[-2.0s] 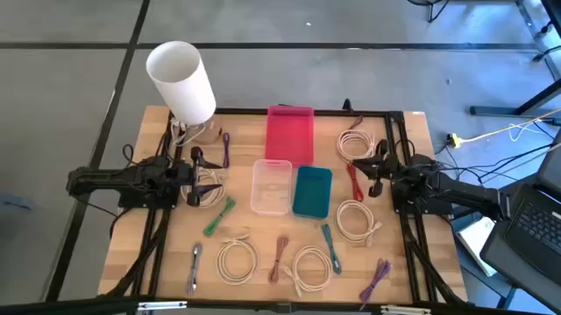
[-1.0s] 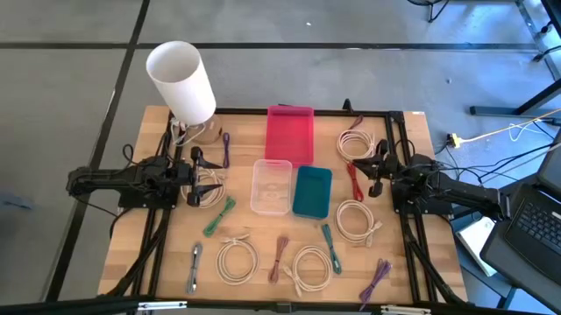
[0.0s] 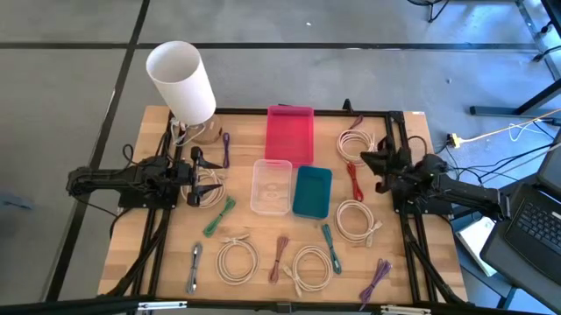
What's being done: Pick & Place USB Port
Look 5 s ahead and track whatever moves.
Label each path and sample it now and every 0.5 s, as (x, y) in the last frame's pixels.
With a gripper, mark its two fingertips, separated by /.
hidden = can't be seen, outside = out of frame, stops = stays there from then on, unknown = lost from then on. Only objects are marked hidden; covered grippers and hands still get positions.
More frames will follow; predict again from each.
white coiled cable: (357, 146) (357, 146) (357, 146) (357, 146) (357, 146) (357, 146) (357, 146) (362, 146) (359, 141) (329, 129) (299, 119)
robot's left gripper: (223, 169)/(222, 185) (223, 169)/(222, 185) (222, 168)/(222, 184) (214, 154)/(214, 170) (199, 145)/(192, 158) (200, 141)/(193, 151) (200, 141)/(193, 151) (203, 142)/(197, 152) stops
robot's right gripper: (362, 154)/(362, 152) (390, 128)/(390, 126) (349, 125)/(349, 124) (373, 151)/(374, 150) (348, 152)/(349, 150) (349, 154)/(357, 148) (344, 157)/(351, 150) (345, 157)/(346, 156) (351, 151)/(352, 150) (300, 114)/(301, 114) (284, 130)/(284, 130)

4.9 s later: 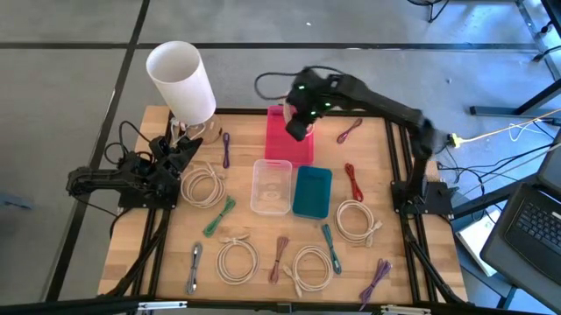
white coiled cable: (300, 118) (296, 123) (292, 128) (293, 130) stops
robot's left gripper: (203, 139)/(197, 148) (203, 139)/(197, 148) (203, 139)/(197, 147) (203, 139)/(197, 147) (203, 139)/(197, 148) (203, 144)/(196, 154) (217, 163)/(211, 171) (217, 165)/(216, 176) (211, 186)/(215, 197) stops
robot's right gripper: (288, 128)/(289, 127) (278, 136)/(279, 135) (280, 136)/(280, 135) (283, 139)/(283, 139) (281, 141)/(285, 135) (289, 128)/(294, 120) (329, 126)/(336, 116) (344, 110)/(354, 100) (346, 105)/(356, 96) stops

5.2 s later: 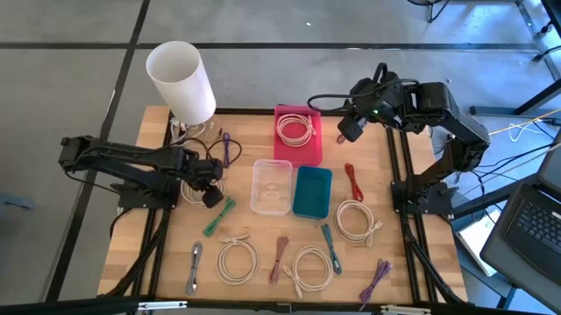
white coiled cable: (202, 187) (202, 187) (202, 185) (206, 187) (240, 167) (281, 142) (298, 130) stops
robot's left gripper: (210, 186)/(217, 195) (209, 196)/(216, 204) (208, 200)/(211, 204) (214, 208)/(214, 208) (256, 177)/(256, 178) (291, 160)/(291, 161) (294, 144)/(294, 144) (296, 143)/(296, 144) (300, 139)/(300, 139) (292, 139)/(292, 140) (291, 143)/(291, 143)

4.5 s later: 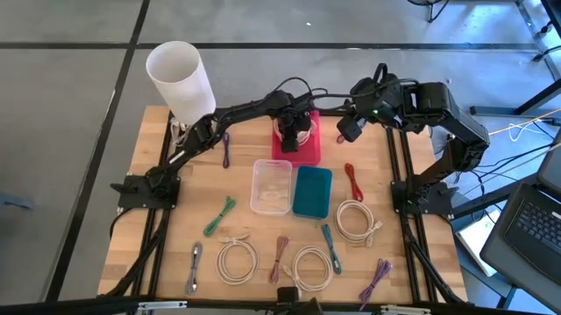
robot's left gripper: (292, 139)/(292, 140) (291, 143)/(291, 143) (292, 141)/(292, 146) (291, 126)/(292, 136) (269, 158)/(266, 167) (233, 181)/(234, 194) (248, 238)/(252, 251) (242, 235)/(245, 246) (216, 226)/(218, 230) (229, 244)/(230, 253) (232, 236)/(234, 248)
robot's right gripper: (345, 107)/(355, 97) (345, 108)/(354, 98) (344, 109)/(354, 99) (344, 109)/(354, 99) (344, 112)/(353, 102) (344, 112)/(352, 101) (343, 117)/(350, 106) (352, 118)/(359, 107) stops

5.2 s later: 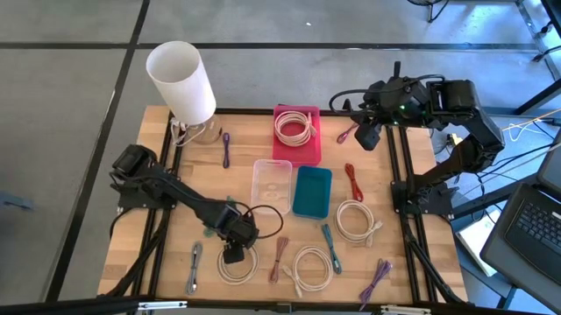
white coiled cable: (237, 261) (237, 259) (237, 262) (270, 214) (283, 183) (288, 158) (293, 134) (294, 129) stops
robot's left gripper: (235, 234)/(237, 246) (233, 236)/(235, 246) (223, 246)/(224, 249) (265, 192)/(266, 195) (292, 136)/(293, 139) (296, 114)/(297, 116) (292, 112)/(293, 114) (292, 114)/(293, 117) (292, 107)/(294, 117) (294, 104)/(298, 114) (274, 166)/(267, 177)
robot's right gripper: (351, 118)/(359, 107) (351, 118)/(359, 107) (351, 118)/(359, 107) (351, 118)/(359, 108) (337, 120)/(345, 111) (337, 121)/(345, 112) (337, 122)/(345, 112) (337, 122)/(345, 112) (337, 122)/(345, 112) (341, 120)/(349, 110) (360, 142)/(364, 133)

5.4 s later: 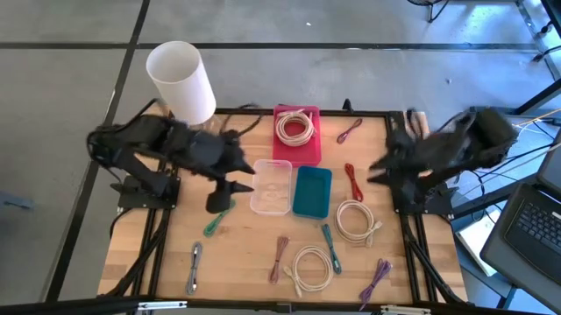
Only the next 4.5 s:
white coiled cable: (357, 221) (357, 221) (357, 221) (357, 221) (357, 222) (355, 227) (341, 208) (313, 155) (290, 120) (295, 122)
robot's left gripper: (254, 173)/(252, 188) (204, 170)/(207, 177) (211, 180)/(214, 186) (216, 170)/(219, 178) (215, 164)/(218, 172) stops
robot's right gripper: (367, 183)/(369, 172) (383, 213)/(388, 203) (382, 221)/(390, 215) (369, 221)/(378, 217) (364, 218)/(373, 214) (367, 218)/(368, 218) (360, 206)/(360, 205) (329, 126)/(329, 125) (299, 108)/(299, 108) (303, 107)/(303, 107)

